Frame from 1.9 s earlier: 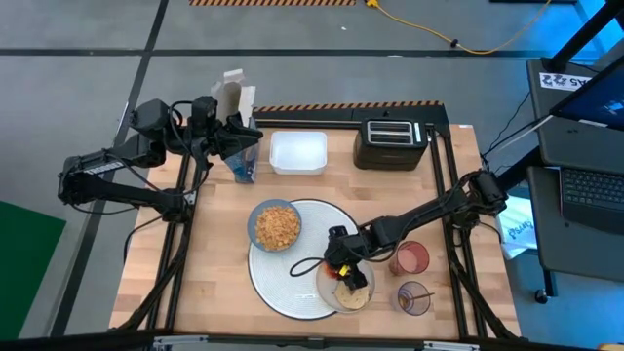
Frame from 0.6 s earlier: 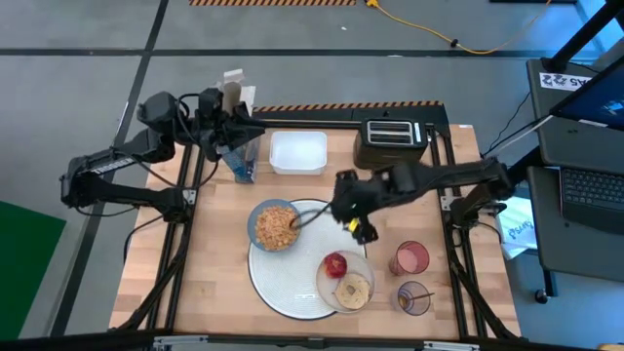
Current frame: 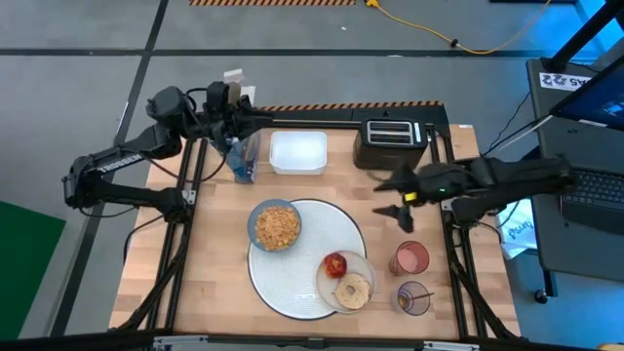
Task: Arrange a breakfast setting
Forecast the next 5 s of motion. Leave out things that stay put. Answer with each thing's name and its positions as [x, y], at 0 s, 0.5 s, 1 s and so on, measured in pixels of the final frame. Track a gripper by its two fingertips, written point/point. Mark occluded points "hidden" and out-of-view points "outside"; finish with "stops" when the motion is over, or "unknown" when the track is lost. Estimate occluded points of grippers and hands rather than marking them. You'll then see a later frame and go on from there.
gold spoon: [414, 298] [414, 298] [414, 298] [414, 298] [414, 298] [418, 300] [423, 301] [423, 298] [422, 297] [406, 281] [380, 254]
clear purple cup: [411, 298] [411, 298] [411, 298] [411, 298] [411, 298] [416, 303] [420, 308] [419, 308] [417, 305] [415, 300] [415, 295]
robot's left gripper: [274, 116]/[271, 120] [271, 108]/[268, 111] [273, 114]/[270, 118] [273, 112]/[270, 115] [273, 110]/[270, 113] [273, 110]/[270, 113] [272, 108]/[270, 111] [272, 105]/[270, 108] [272, 101]/[271, 104] stops
robot's right gripper: [371, 210]/[373, 190] [422, 262]/[414, 249] [438, 292]/[428, 275] [435, 303]/[425, 286] [433, 301]/[425, 288] [431, 301]/[427, 293] [430, 298]/[428, 296] [429, 297]/[427, 296] [433, 293]/[432, 291] [449, 275]/[448, 273] [422, 246]/[421, 245]

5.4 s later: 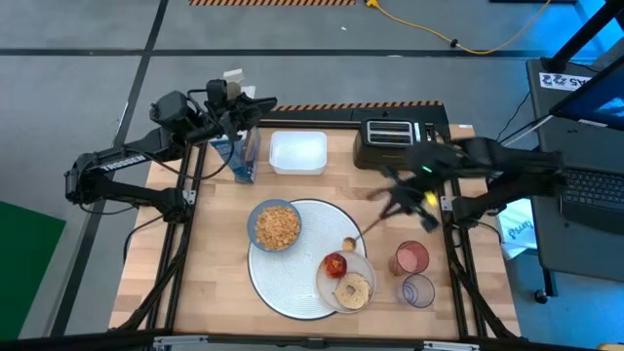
gold spoon: [361, 234] [336, 226] [316, 222] [317, 230] [316, 237] [307, 232] [303, 236] [311, 232] stops
robot's left gripper: [275, 100]/[274, 103] [266, 100]/[262, 104] [257, 99]/[253, 103] [258, 91]/[254, 94] [257, 80]/[254, 82] [258, 81]/[255, 83] [258, 81]/[255, 83] [260, 84]/[257, 86] [262, 89]/[259, 90] [263, 91]/[260, 92] [263, 94]/[260, 96]
robot's right gripper: [382, 220]/[381, 219] [336, 201]/[335, 200] [323, 205]/[323, 205] [322, 207]/[321, 207] [325, 216]/[325, 215] [317, 206]/[316, 206] [303, 209]/[302, 209] [310, 207]/[309, 207] [308, 208]/[307, 208] stops

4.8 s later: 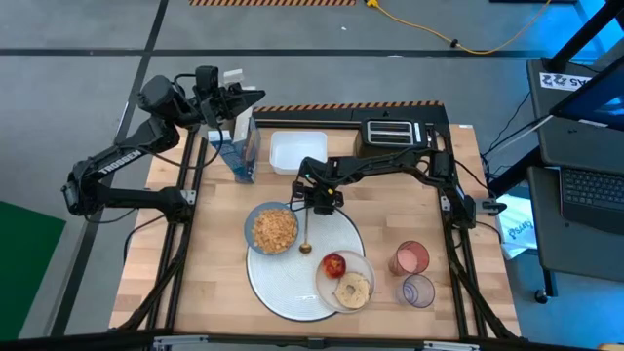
robot's left gripper: [263, 93]/[260, 95] [263, 94]/[259, 96] [252, 79]/[248, 83] [246, 67]/[243, 71] [249, 78]/[249, 78] [222, 97]/[222, 97] [213, 119]/[213, 119] [202, 134]/[202, 134] [207, 142]/[207, 142] [219, 150]/[219, 150] [236, 176]/[236, 176]
robot's right gripper: [307, 208]/[303, 208] [309, 204]/[305, 202] [295, 183]/[291, 180] [268, 152]/[266, 148] [300, 128]/[299, 128] [317, 138]/[317, 138] [385, 131]/[385, 131] [446, 130]/[446, 130] [442, 146]/[442, 146] [429, 152]/[429, 152] [424, 160]/[424, 160]

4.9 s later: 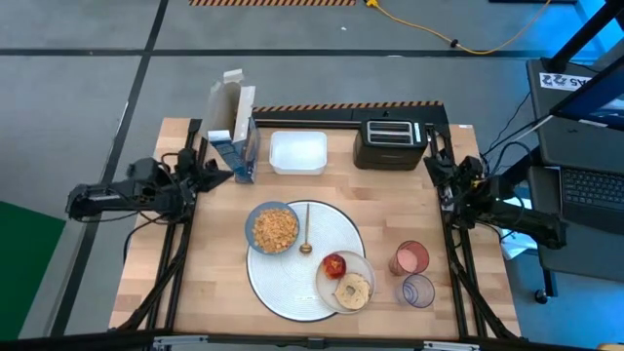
robot's left gripper: [234, 172]/[234, 172] [236, 182]/[236, 182] [246, 192]/[246, 192] [248, 205]/[248, 205] stops
robot's right gripper: [425, 158]/[425, 158] [416, 165]/[416, 165] [410, 163]/[410, 163] [392, 185]/[392, 185] stops

